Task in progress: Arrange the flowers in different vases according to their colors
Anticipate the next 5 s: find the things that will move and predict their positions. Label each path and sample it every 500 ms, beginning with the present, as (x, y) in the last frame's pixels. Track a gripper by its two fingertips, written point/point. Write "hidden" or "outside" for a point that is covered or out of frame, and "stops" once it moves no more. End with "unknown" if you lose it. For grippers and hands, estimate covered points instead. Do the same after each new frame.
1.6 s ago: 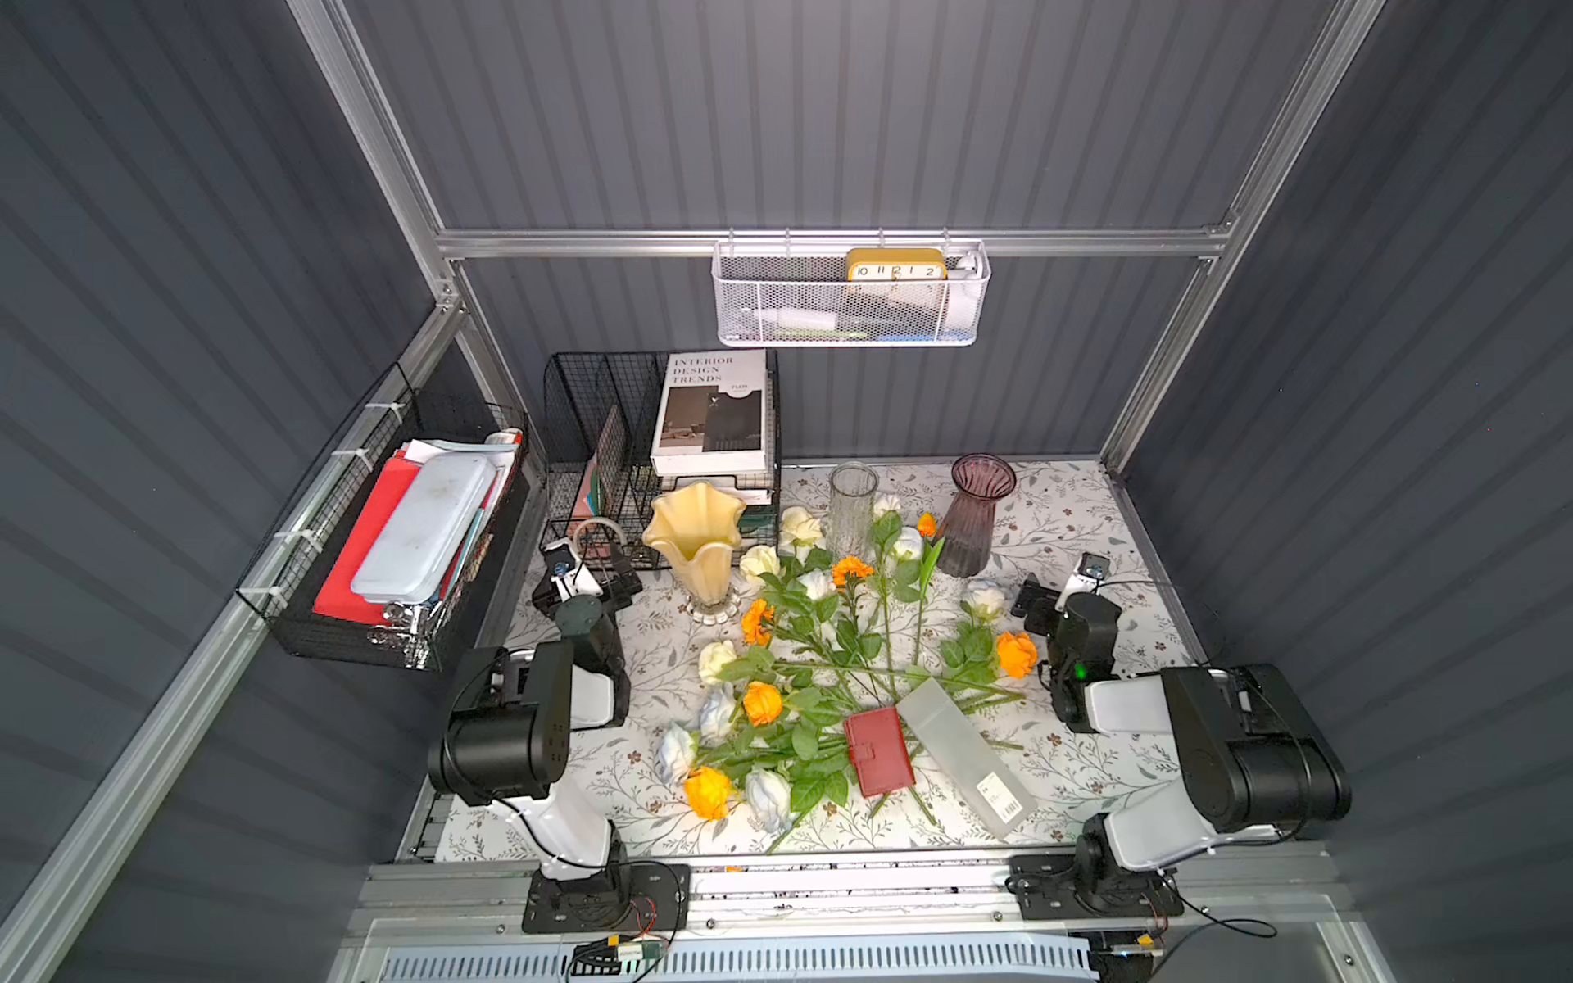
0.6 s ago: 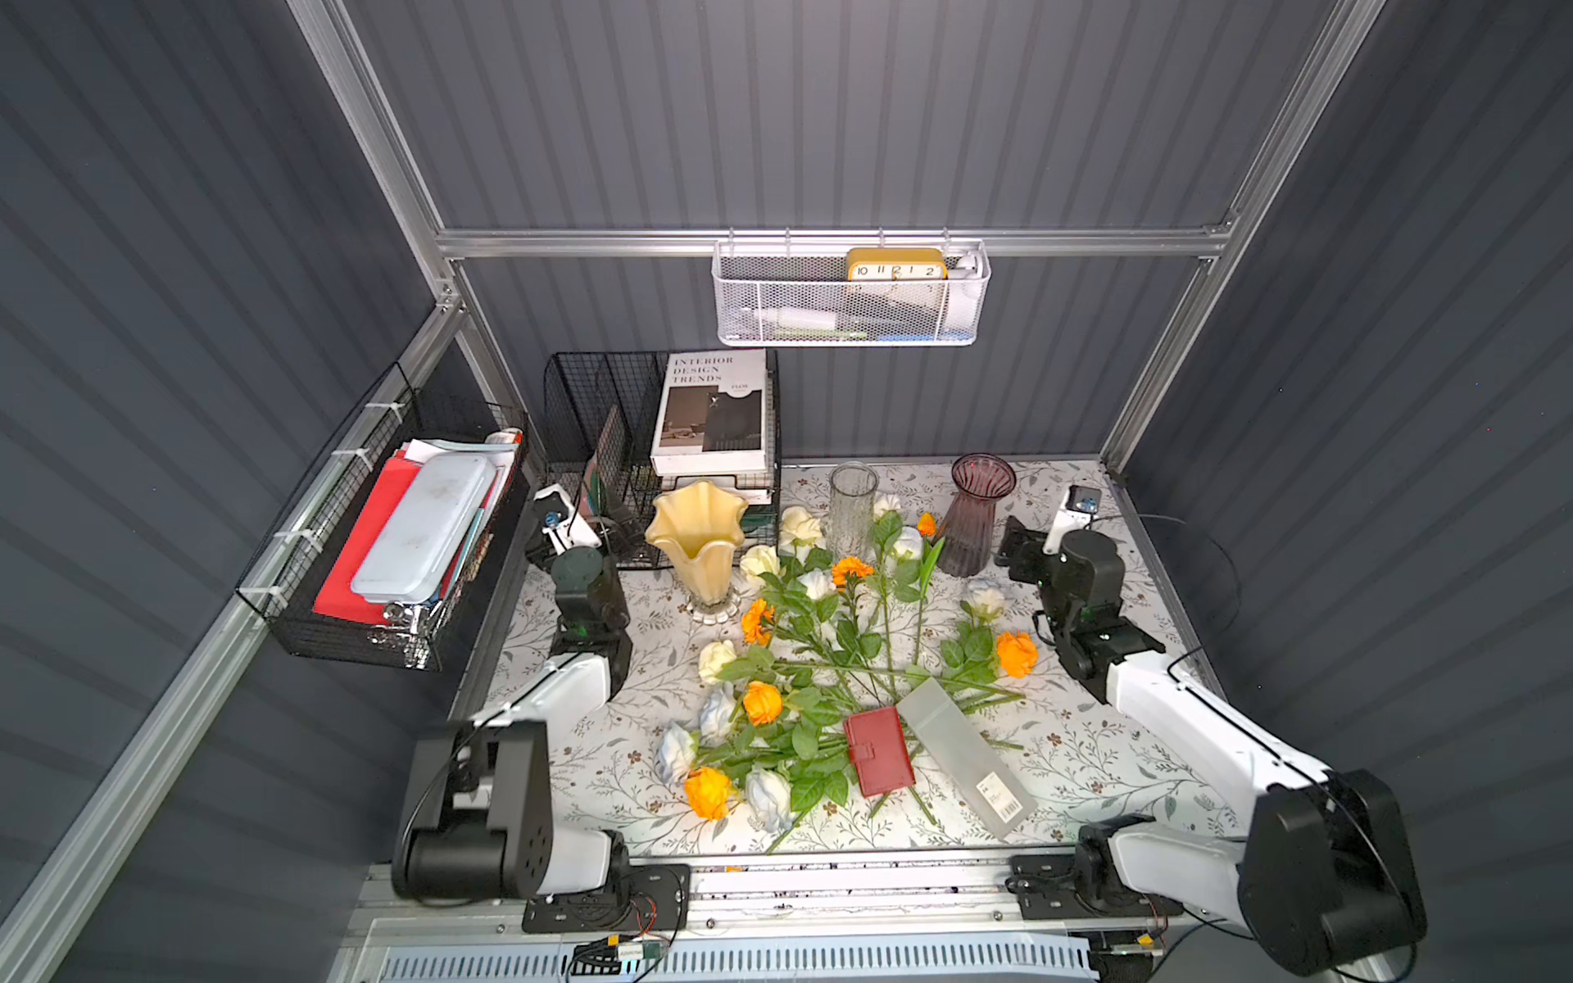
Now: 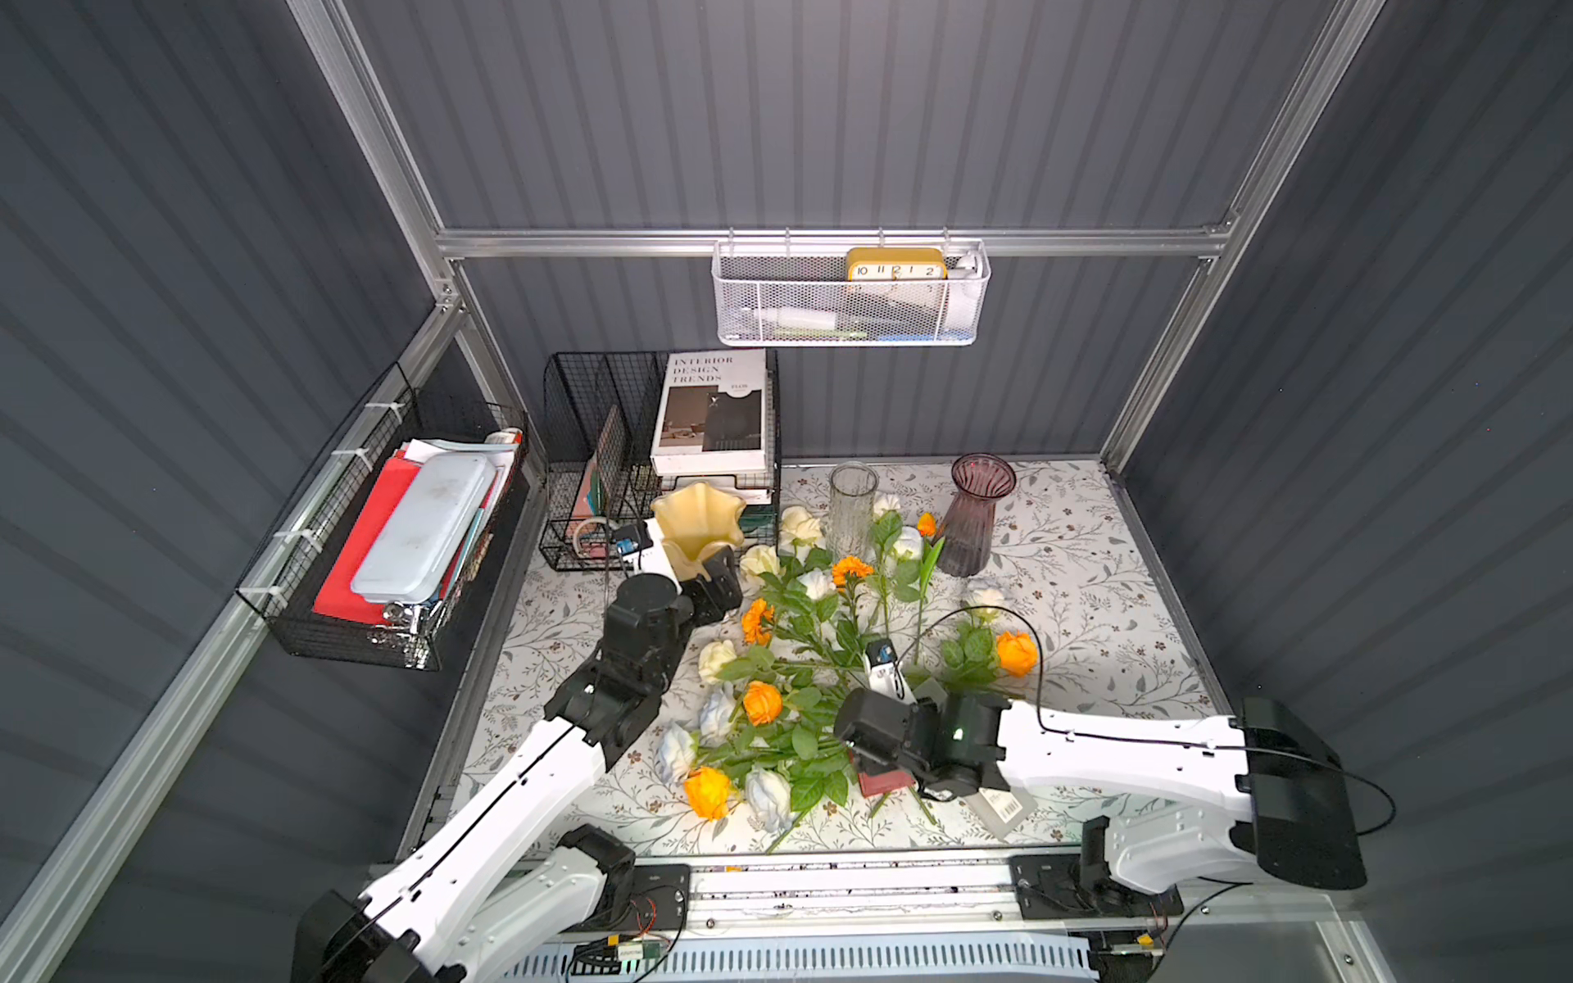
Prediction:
red wallet: (877, 750) hidden hidden hidden (991, 790) (1013, 791) (1024, 791) (1059, 789) stops
grey flat case: (966, 754) (994, 766) (1019, 774) (1034, 772) (1053, 772) (1074, 772) (1079, 767) (1099, 750) stops
robot's left gripper: (673, 569)/(729, 553) (726, 641)/(778, 630) (735, 648)/(786, 638) (751, 646)/(803, 639) (752, 638)/(803, 632) (756, 643)/(808, 640) (762, 638)/(814, 637) (756, 635)/(809, 633) (754, 630)/(809, 630) (764, 629)/(817, 623) (748, 636)/(800, 625)
robot's right gripper: (854, 731)/(898, 718) (839, 748)/(883, 736) (974, 749)/(1026, 751) (973, 741)/(1020, 747) (977, 796)/(977, 796) (1049, 774)/(1049, 774) (963, 793)/(963, 793) (1043, 774)/(1043, 774) (979, 668)/(1005, 679) (869, 643)/(894, 638) (836, 665)/(853, 650)

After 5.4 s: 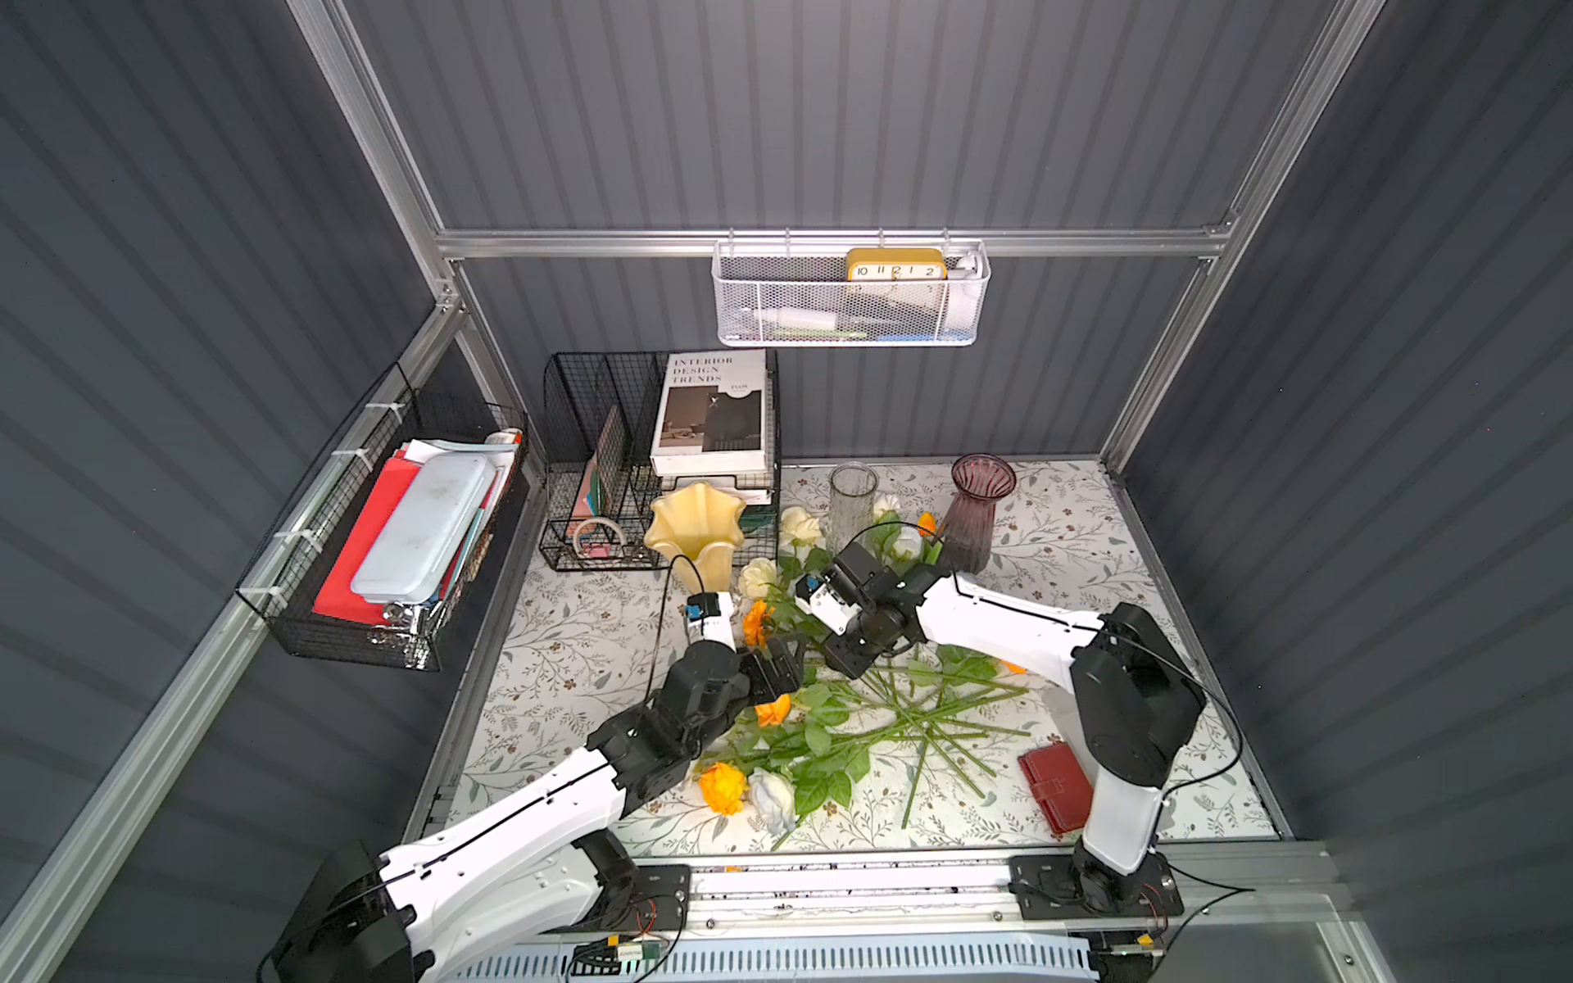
cream rose: (801, 671) (801, 671) (801, 671) (810, 645) (815, 606) (820, 541) (866, 389) (884, 292) (863, 319) (816, 391) (796, 415)
robot's right gripper: (829, 666)/(843, 649) (827, 669)/(840, 651) (827, 677)/(838, 660) (834, 656)/(836, 652) (836, 598)/(837, 596) (853, 553)/(855, 550) (871, 428)/(874, 426) (896, 314)/(899, 313) (870, 364)/(873, 363) (866, 417)/(877, 415) (873, 437)/(902, 430)

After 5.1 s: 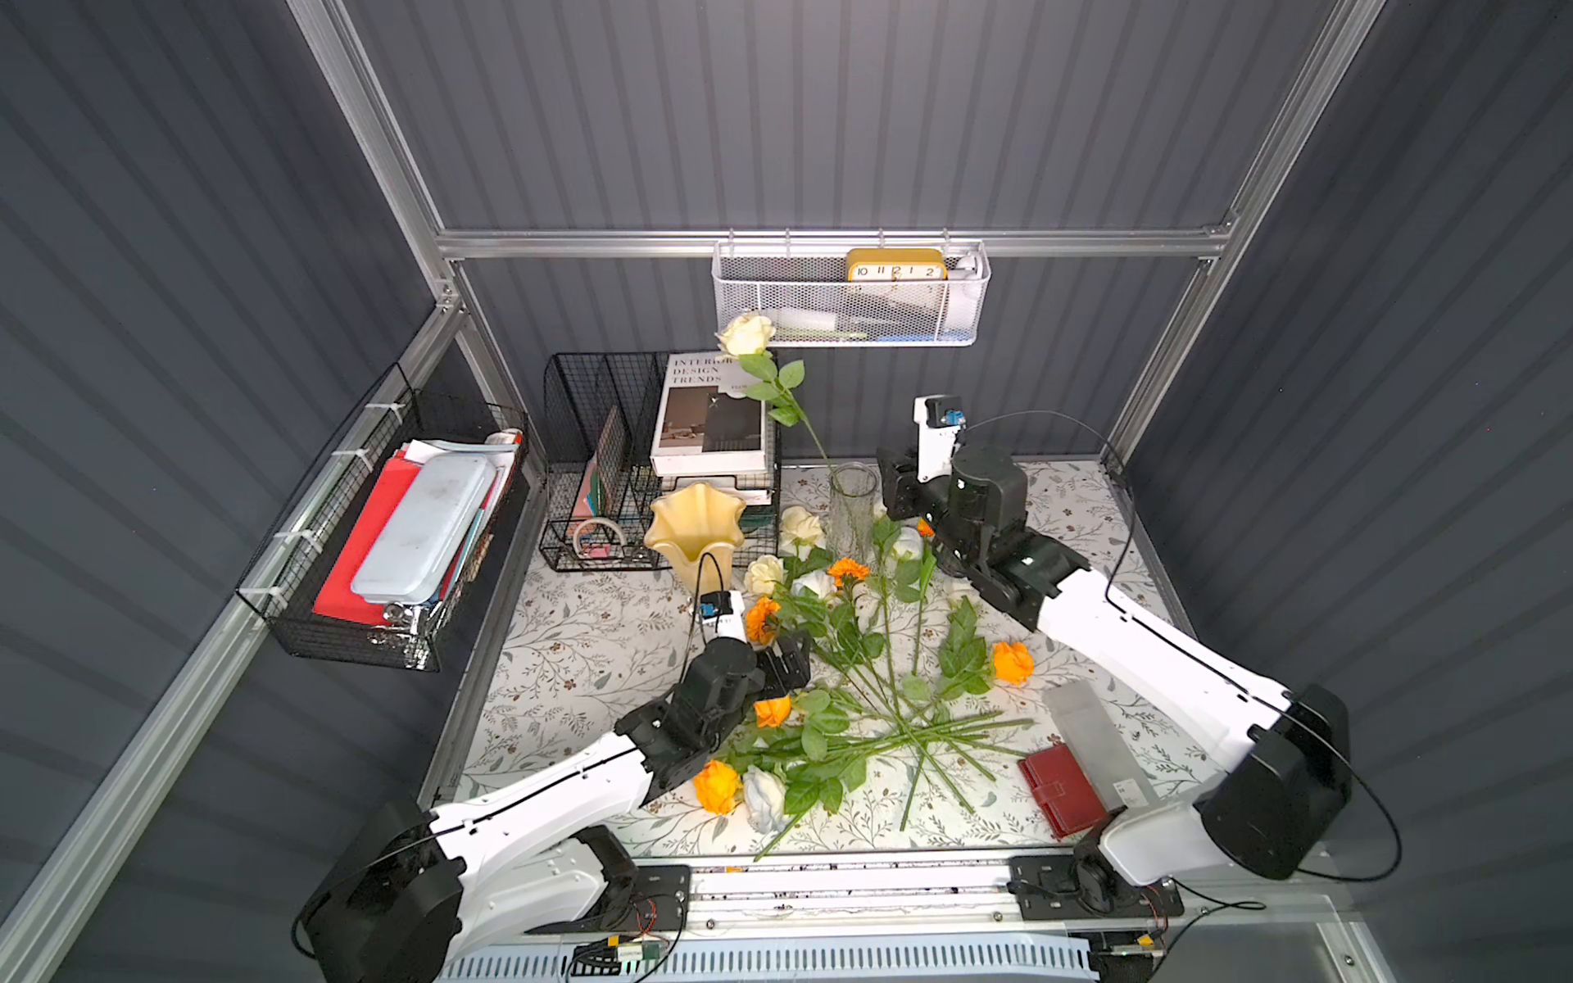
bluish-white rose: (887, 582) (887, 582) (887, 582) (887, 582) (890, 582) (908, 503) (919, 413) (887, 376) (934, 316) (1035, 288) (1029, 341)
robot's right gripper: (878, 455)/(906, 448) (870, 597)/(891, 595) (881, 601)/(893, 601) (880, 616)/(890, 616) (885, 604)/(887, 604) (904, 552)/(906, 552) (904, 482)/(907, 481) (865, 449)/(867, 448) (914, 365)/(918, 364) (1015, 350)/(1019, 350) (1000, 399)/(1003, 399)

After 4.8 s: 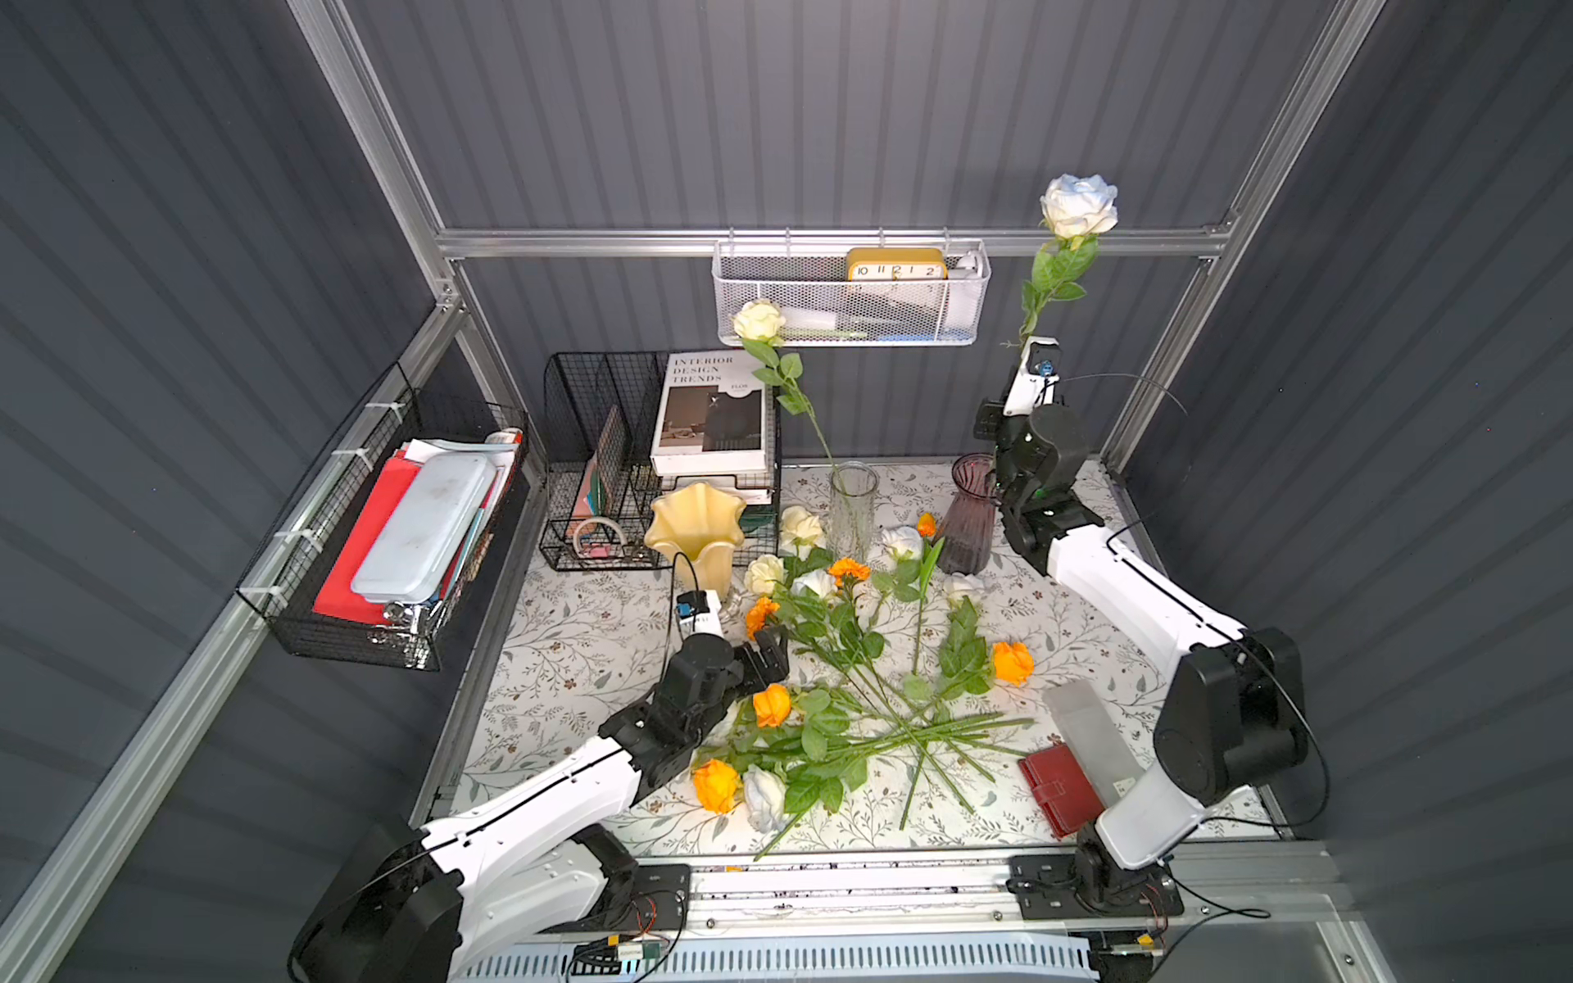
bluish-white rose: (1042, 315) (1010, 381) (989, 420) stops
orange tulip: (924, 585) (924, 585) (924, 585) (924, 585) (924, 585) (922, 580) (911, 554) (896, 533) (866, 529) (848, 530) (849, 516)
robot's left gripper: (730, 644)/(782, 630) (730, 648)/(783, 634) (729, 639)/(781, 626) (726, 633)/(778, 621) (727, 637)/(779, 625) (736, 638)/(787, 630) (744, 631)/(796, 627) (813, 603)/(853, 628) (861, 626)/(882, 658) (857, 626)/(880, 652) (860, 626)/(861, 627)
robot's right gripper: (1012, 370)/(1015, 370) (974, 419)/(1009, 419) (960, 435)/(1007, 432) (886, 604)/(918, 603) (897, 607)/(924, 609) (910, 613)/(928, 615) (910, 608)/(912, 608) (885, 561)/(887, 561) (852, 572)/(854, 572) stops

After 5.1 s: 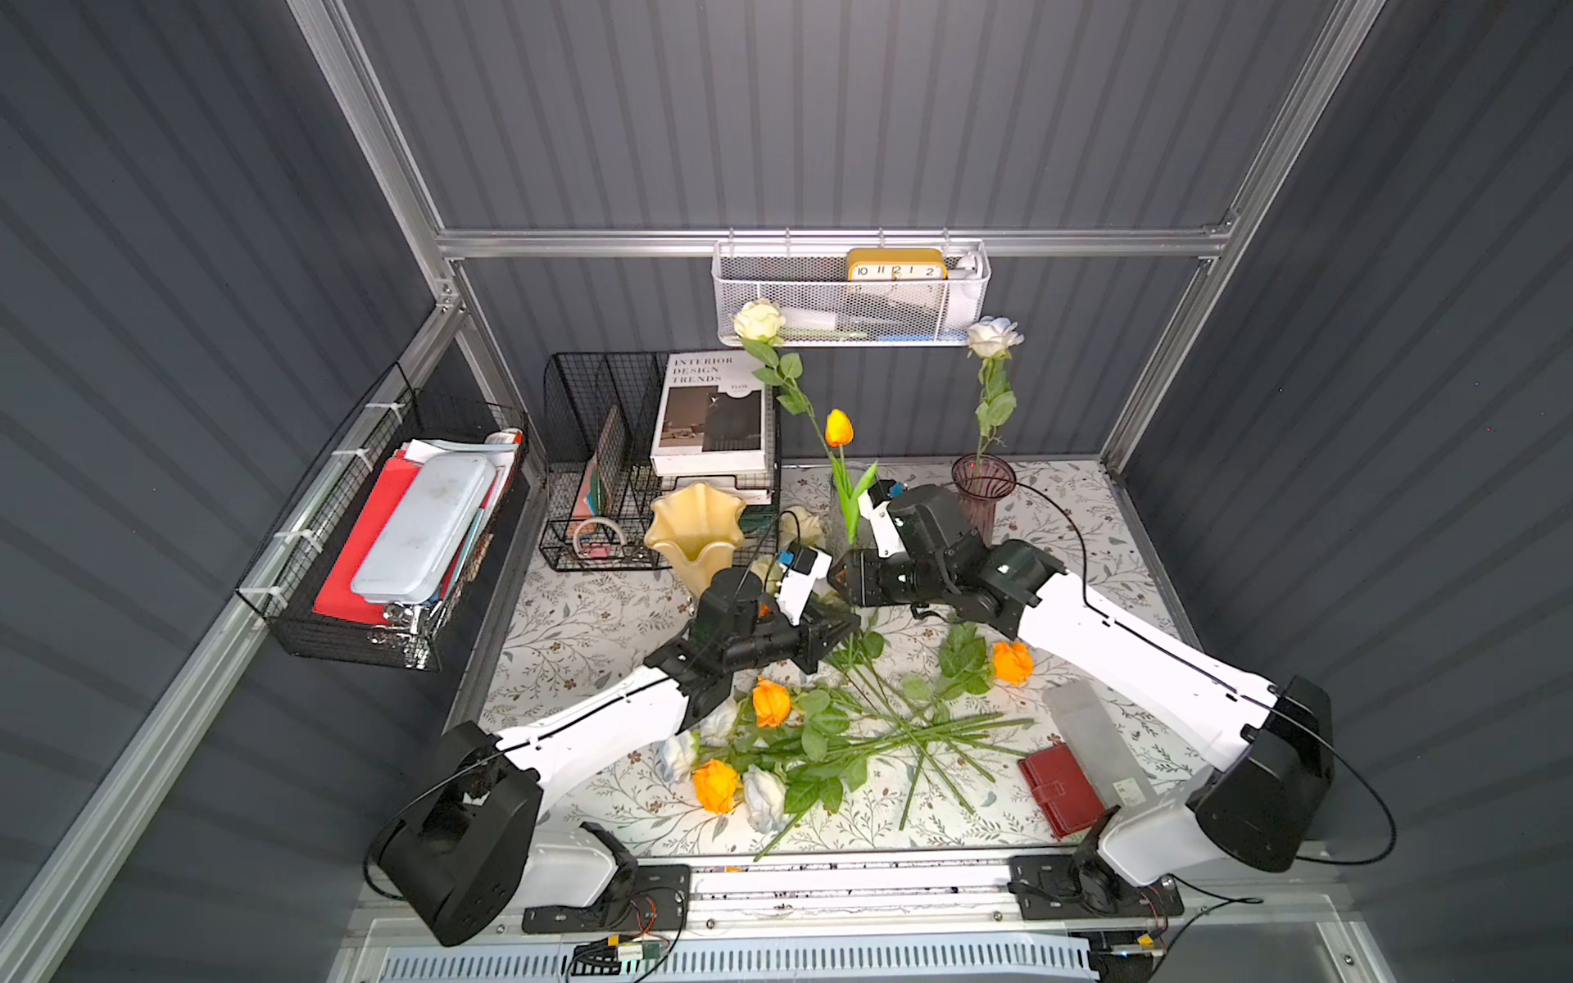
orange tulip: (850, 511) (679, 366) (631, 355) (665, 480) (691, 503) (723, 502) stops
robot's left gripper: (855, 618)/(856, 618) (759, 479)/(759, 479) (672, 434)/(673, 434) (655, 472)/(713, 470) (708, 489)/(770, 491) (721, 527)/(781, 530) (727, 546)/(786, 549) (729, 547)/(787, 551) (730, 552)/(788, 556) (737, 561)/(793, 566) (741, 569)/(796, 575)
robot's right gripper: (827, 578)/(856, 574) (862, 611)/(902, 598) (851, 637)/(891, 625) (859, 631)/(901, 625) (862, 618)/(896, 624) (856, 650)/(875, 649) (865, 666)/(879, 665) (870, 671)/(874, 671) (884, 618)/(886, 618) (892, 602)/(895, 601) (892, 609)/(898, 609)

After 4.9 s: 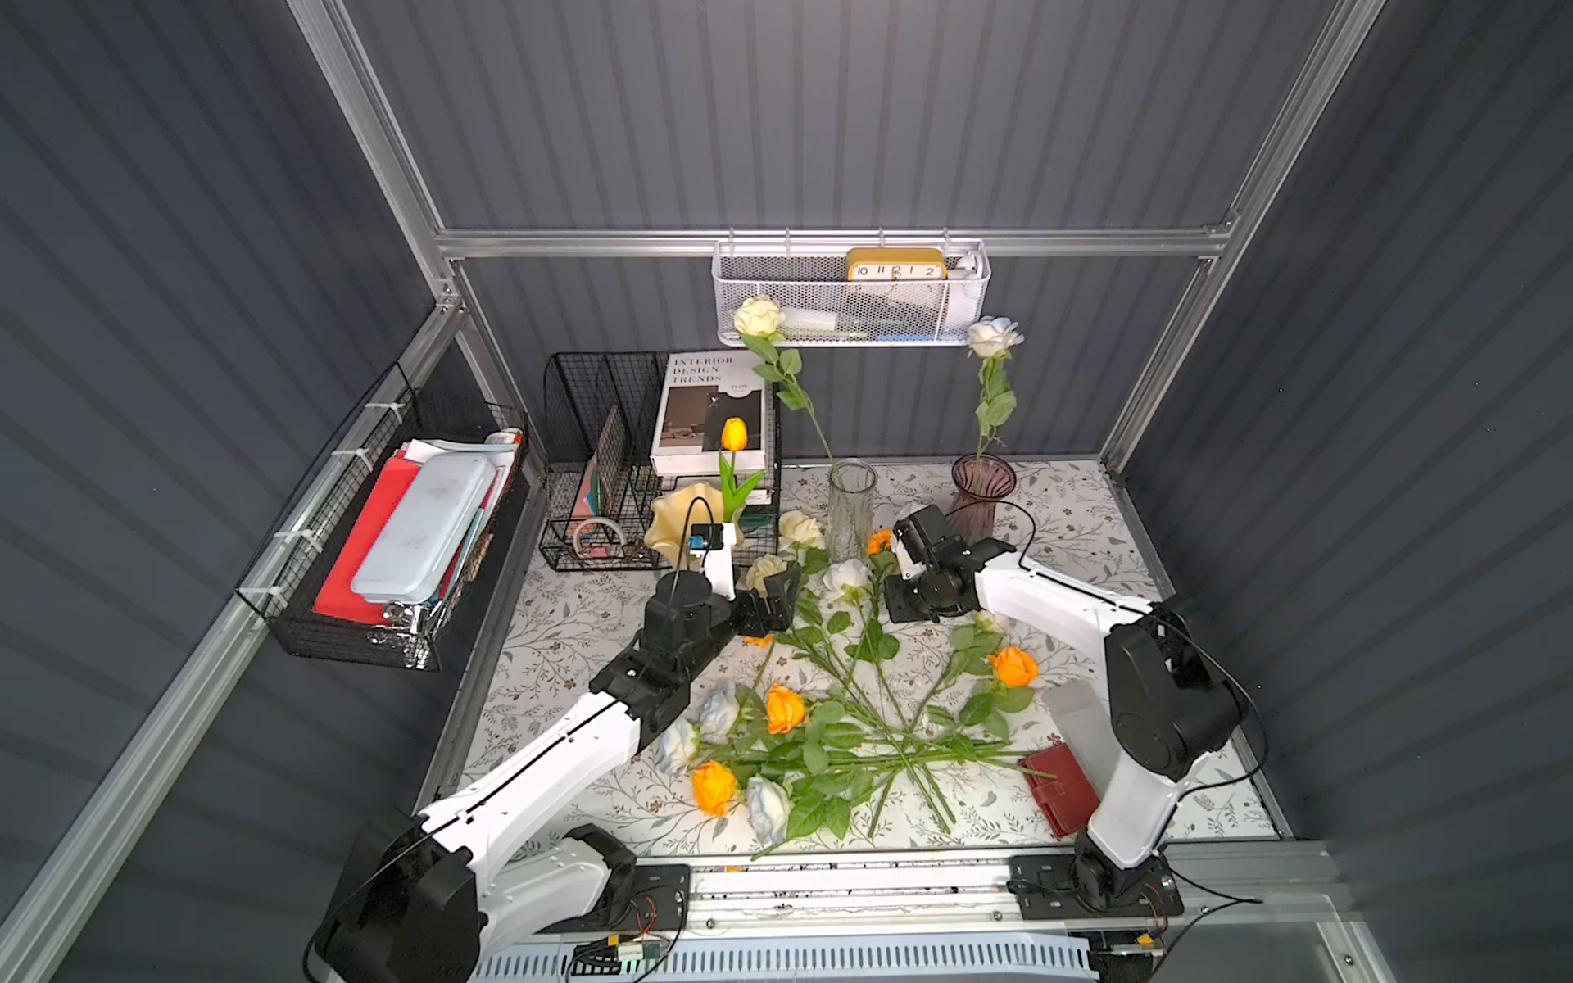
orange ruffled flower: (875, 602) (875, 602) (875, 602) (875, 602) (875, 602) (875, 602) (887, 555) (875, 506) (819, 412) (757, 358) (739, 412)
robot's left gripper: (740, 568)/(796, 573) (740, 571)/(796, 577) (741, 571)/(796, 576) (741, 571)/(796, 576) (741, 571)/(796, 576) (740, 574)/(795, 579) (739, 574)/(794, 578) (779, 561)/(823, 584) (737, 569)/(785, 578) (692, 620)/(745, 605) (690, 622)/(743, 607)
robot's right gripper: (893, 608)/(896, 607) (875, 643)/(890, 641) (859, 627)/(871, 626) (859, 634)/(873, 634) (862, 633)/(877, 632) (871, 638)/(871, 638) (889, 605)/(889, 605) (880, 567)/(880, 567) (803, 490)/(804, 490) (709, 422)/(709, 422) (686, 480)/(733, 450)

